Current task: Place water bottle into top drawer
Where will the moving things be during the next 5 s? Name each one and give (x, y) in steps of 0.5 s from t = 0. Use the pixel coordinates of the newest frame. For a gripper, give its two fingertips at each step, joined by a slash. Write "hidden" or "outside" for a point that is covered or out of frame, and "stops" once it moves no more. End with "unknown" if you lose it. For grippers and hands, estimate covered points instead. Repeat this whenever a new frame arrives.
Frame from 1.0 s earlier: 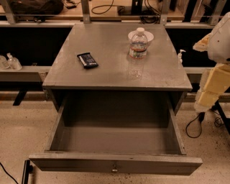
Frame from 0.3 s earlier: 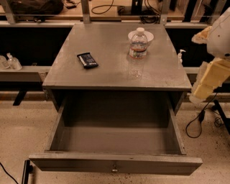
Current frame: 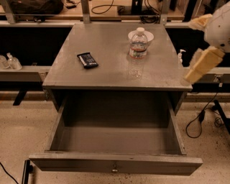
clear plastic water bottle: (137, 55) (137, 55) (137, 54) (137, 54) (137, 54) (145, 51) (153, 47) (151, 59) (148, 70) (148, 93) (147, 116)
robot gripper: (183, 83)/(189, 24) (158, 59)/(169, 10) (143, 51)/(155, 13) (134, 50)/(142, 24) (125, 49)/(130, 35) (135, 48)/(137, 34) (144, 47)/(144, 32) (142, 60)/(140, 45) (139, 72)/(136, 57) (139, 92)/(139, 79) (140, 112)/(141, 100)

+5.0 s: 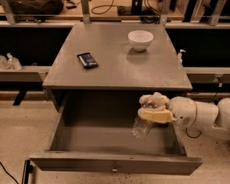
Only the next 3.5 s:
clear plastic water bottle: (147, 116) (142, 125) (139, 124) (138, 124) (137, 124) (136, 124) (136, 125) (136, 126)
robot gripper: (140, 112)/(141, 100) (135, 122)/(135, 110) (132, 121)/(133, 109) (129, 122)/(131, 110) (127, 122)/(130, 109) (126, 122)/(129, 107) (128, 130)/(132, 103) (130, 138)/(136, 99)

